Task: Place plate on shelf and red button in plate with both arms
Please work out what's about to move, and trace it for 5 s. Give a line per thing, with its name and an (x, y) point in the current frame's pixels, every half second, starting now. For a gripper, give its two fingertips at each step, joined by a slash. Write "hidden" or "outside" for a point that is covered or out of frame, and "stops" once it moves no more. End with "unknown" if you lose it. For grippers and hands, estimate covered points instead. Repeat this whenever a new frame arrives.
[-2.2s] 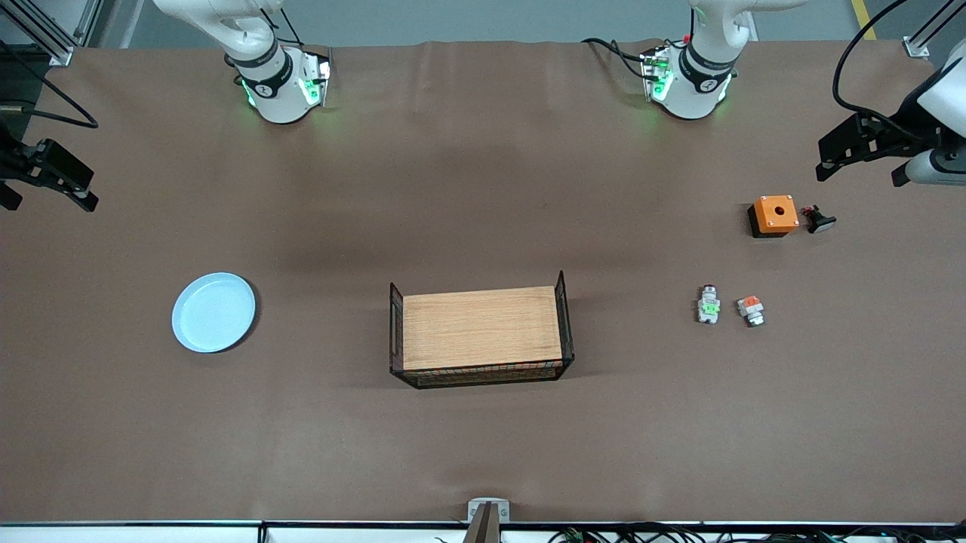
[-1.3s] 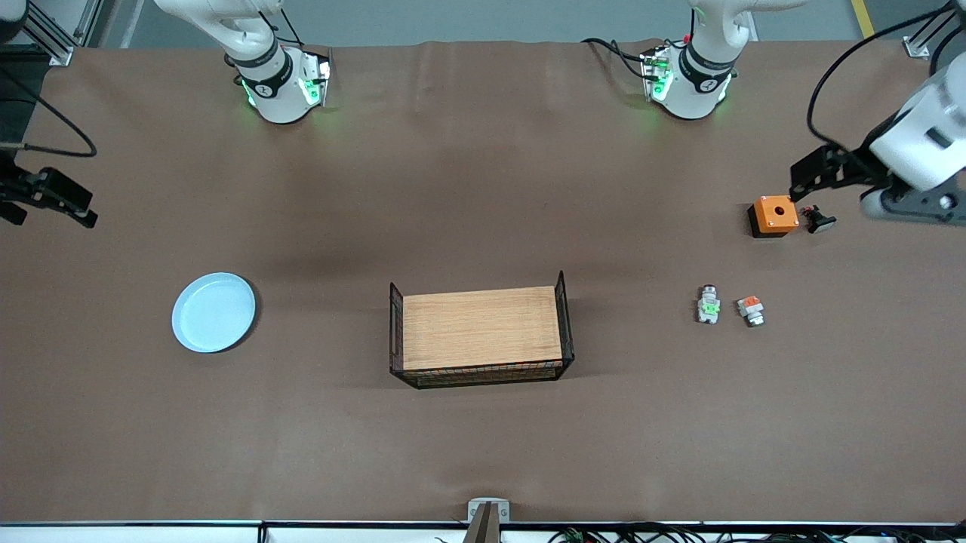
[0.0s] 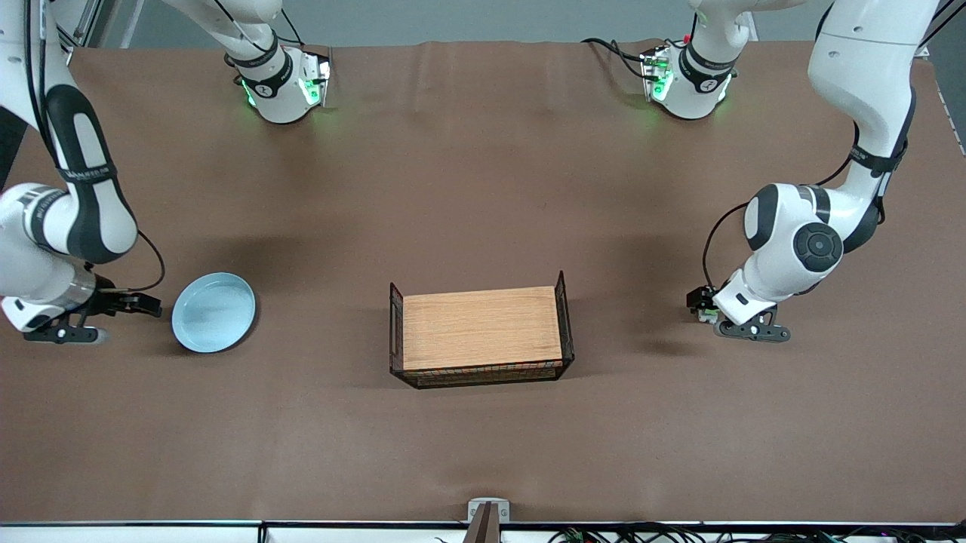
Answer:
light blue plate: (214, 312) (214, 312) (215, 313) (216, 314) (214, 311) (193, 272) (212, 221) (291, 210) (361, 233) (431, 257) (455, 286)
red button with grey-green body: (708, 305) (708, 305) (708, 305) (708, 305) (736, 308) (756, 295) (761, 288) (788, 283) (792, 281) (796, 279) (772, 278)
robot's left gripper: (694, 310)/(735, 315) (693, 312)/(732, 316) (689, 310)/(728, 315) (696, 313)/(715, 315) (725, 318)/(744, 319) (755, 310)/(776, 304) (751, 315)/(769, 304) (803, 303)/(824, 294) (798, 301)/(819, 292) (792, 302)/(812, 293) (790, 302)/(810, 294)
robot's right gripper: (112, 311)/(154, 312) (148, 315)/(178, 316) (167, 315)/(177, 315) (174, 316)/(177, 316) (171, 310)/(173, 310) (138, 270)/(140, 270) (140, 203)/(142, 203) (261, 164)/(263, 165) (346, 164)/(347, 166) (422, 199)/(422, 201) (455, 235)/(455, 236)

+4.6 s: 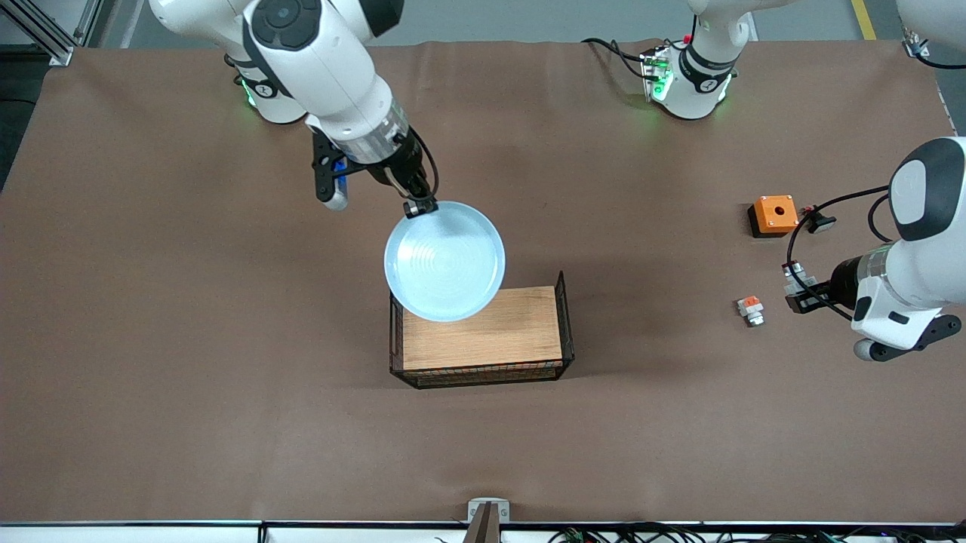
light blue plate: (444, 261) (458, 291) (467, 313) stops
red button with grey-green body: (797, 279) (766, 278) (721, 272) (652, 263) (588, 274) (533, 293) (497, 306) (482, 316) stops
robot's left gripper: (791, 302)/(812, 293) (787, 304)/(807, 294) (718, 293)/(732, 276) (671, 283)/(677, 261) (608, 295)/(609, 272) (540, 309)/(540, 287) (507, 323)/(509, 303) (492, 338)/(494, 318) (481, 333)/(484, 314) stops
robot's right gripper: (432, 207)/(432, 209) (456, 243)/(456, 244) (461, 265)/(461, 266) (461, 274)/(461, 275) (454, 267)/(456, 292) (416, 231)/(425, 278) (293, 181)/(319, 229) (150, 162)/(191, 195) (91, 184)/(137, 205) (30, 180)/(86, 191) outside/(60, 181)

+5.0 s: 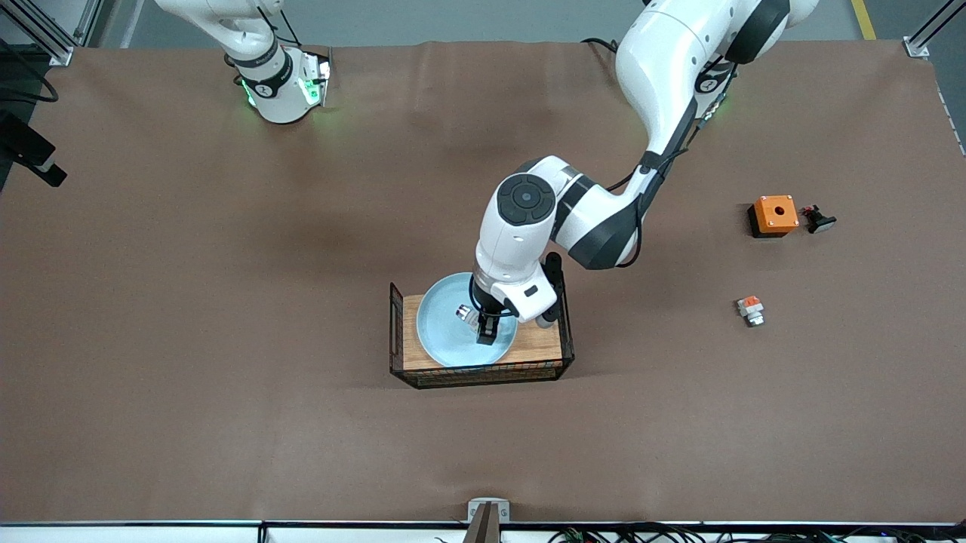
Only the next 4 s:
robot's left gripper: (482, 337)/(485, 307) (508, 348)/(512, 302) (599, 345)/(616, 297) (759, 305)/(807, 275) (815, 254)/(878, 250) (831, 189)/(897, 191) (804, 160)/(870, 163) (798, 157)/(863, 161) (797, 157)/(862, 161)

